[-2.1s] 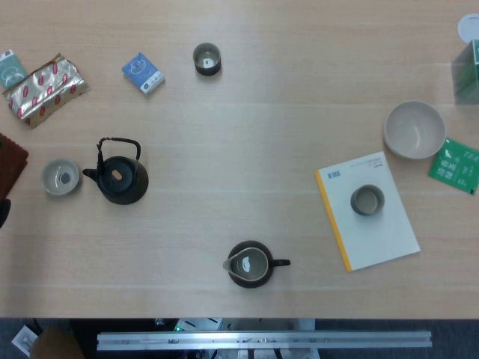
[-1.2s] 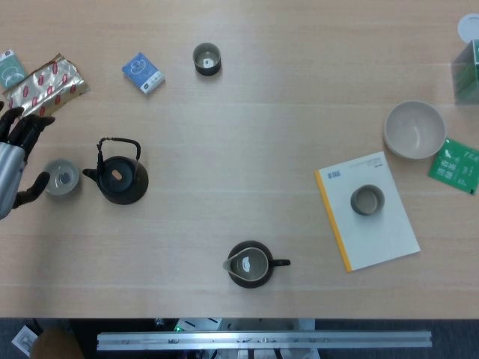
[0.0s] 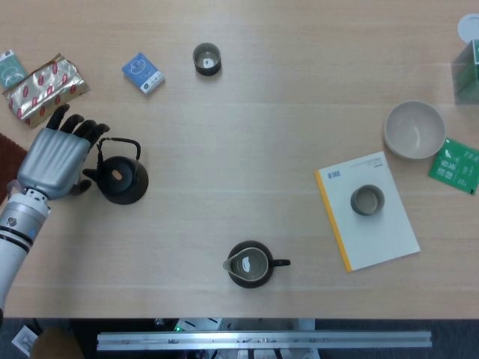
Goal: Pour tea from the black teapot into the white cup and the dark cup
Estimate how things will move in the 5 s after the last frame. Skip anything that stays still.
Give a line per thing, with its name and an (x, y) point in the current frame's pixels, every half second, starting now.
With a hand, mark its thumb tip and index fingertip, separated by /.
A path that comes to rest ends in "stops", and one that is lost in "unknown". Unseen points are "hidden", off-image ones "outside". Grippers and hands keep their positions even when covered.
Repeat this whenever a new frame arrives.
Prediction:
black teapot: (119, 174) (119, 174) (128, 175) (143, 185) (143, 185) (143, 185) (141, 186) (128, 187) (108, 188) stops
left robot hand: (88, 182)/(108, 128) (73, 198)/(87, 149) (97, 197)/(112, 149) (121, 203)/(145, 153) (130, 207)/(168, 139) (146, 214)/(182, 156) (146, 225)/(180, 177) (136, 231)/(169, 185) (126, 236)/(159, 190) (109, 202)/(145, 142) (99, 203)/(131, 147)

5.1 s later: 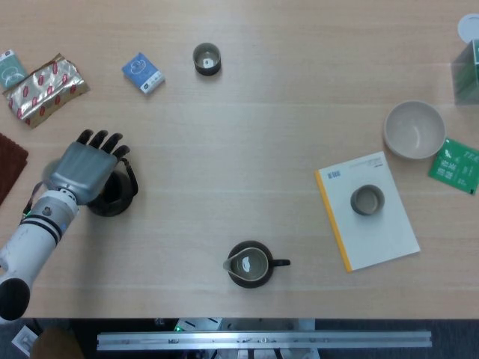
black teapot: (111, 189) (111, 191) (109, 199) (102, 211) (97, 214) (97, 214) (97, 214) (97, 214) (97, 214) (98, 214) (109, 214)
left robot hand: (97, 204)/(128, 150) (99, 210)/(122, 156) (116, 230)/(129, 176) (103, 249)/(125, 196) (96, 249)/(123, 194) (101, 244)/(132, 182) (87, 243)/(119, 181) (71, 235)/(94, 174) (56, 221)/(77, 160) (64, 215)/(86, 153) (79, 211)/(105, 150)

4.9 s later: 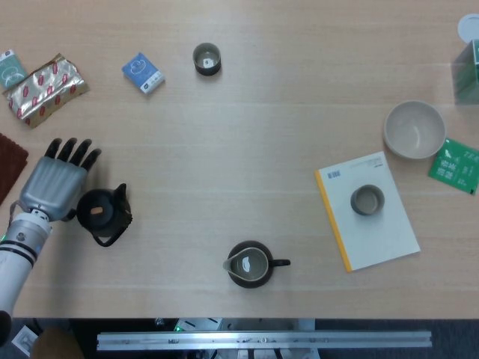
black teapot: (105, 214) (127, 216) (139, 217) (139, 217) (139, 217) (139, 217) (138, 215) (137, 204) (138, 194) stops
left robot hand: (74, 212)/(100, 150) (98, 209)/(125, 149) (113, 215)/(144, 153) (124, 233)/(158, 168) (142, 254)/(177, 191) (150, 256)/(183, 193) (145, 249)/(176, 186) (125, 237)/(154, 174) (115, 223)/(141, 159) (113, 229)/(139, 168) (112, 234)/(120, 190)

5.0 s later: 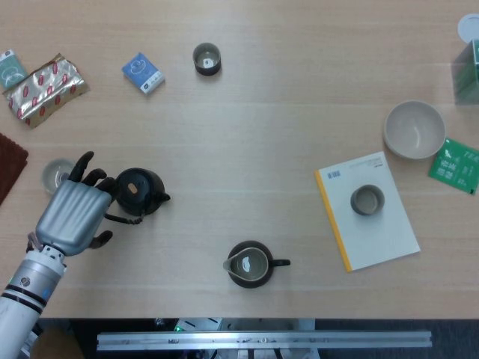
left robot hand: (111, 233)/(119, 189) (123, 243)/(135, 199) (123, 245)/(134, 201) (129, 248)/(139, 204) (130, 249)/(139, 206) (128, 249)/(136, 207) (122, 247)/(133, 207) (119, 251)/(130, 211) (121, 254)/(131, 215) (122, 254)/(130, 219) (128, 250)/(128, 229)

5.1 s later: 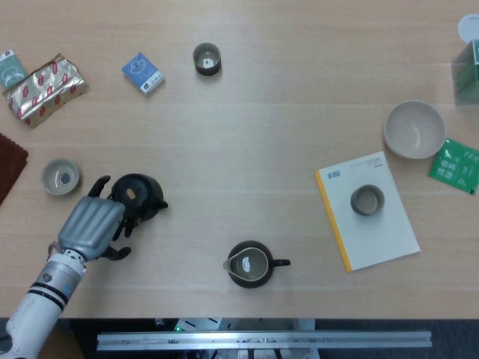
black teapot: (135, 200) (135, 200) (135, 201) (130, 201) (114, 182) (102, 169) (88, 159) (85, 158) (87, 162) (86, 165) (84, 167)
left robot hand: (129, 249)/(127, 232) (134, 245)/(127, 233) (157, 231)/(124, 228) (153, 211)/(121, 201) (126, 185)/(103, 166) (107, 174)/(88, 153) (94, 166)/(78, 147) (92, 167)/(76, 149) (94, 172)/(79, 154) (92, 175)/(78, 157) (90, 178)/(77, 158)

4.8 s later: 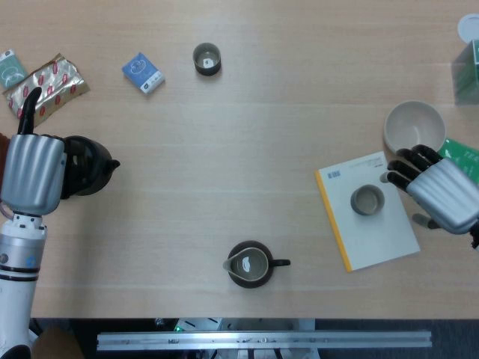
black teapot: (85, 166) (84, 168) (79, 168) (75, 168) (72, 167) (74, 166) (76, 165) (75, 165) (73, 165) stops
dark teacup: (367, 200) (367, 200) (367, 200) (366, 199) (354, 194) (314, 181) (269, 176) (242, 172) (227, 177) stops
left robot hand: (91, 177)/(77, 158) (90, 179)/(76, 159) (86, 180)/(73, 161) (81, 181)/(68, 161) (78, 180)/(65, 160) (81, 179)/(68, 159) (83, 177)/(72, 159) (82, 177)/(71, 159) (80, 178)/(70, 159) stops
right robot hand: (414, 217)/(382, 179) (400, 216)/(366, 176) (391, 220)/(357, 181) (378, 215)/(349, 179) (365, 208)/(341, 176) (326, 195)/(301, 163) (281, 189)/(254, 158) (253, 184)/(223, 155) (239, 188)/(207, 160) stops

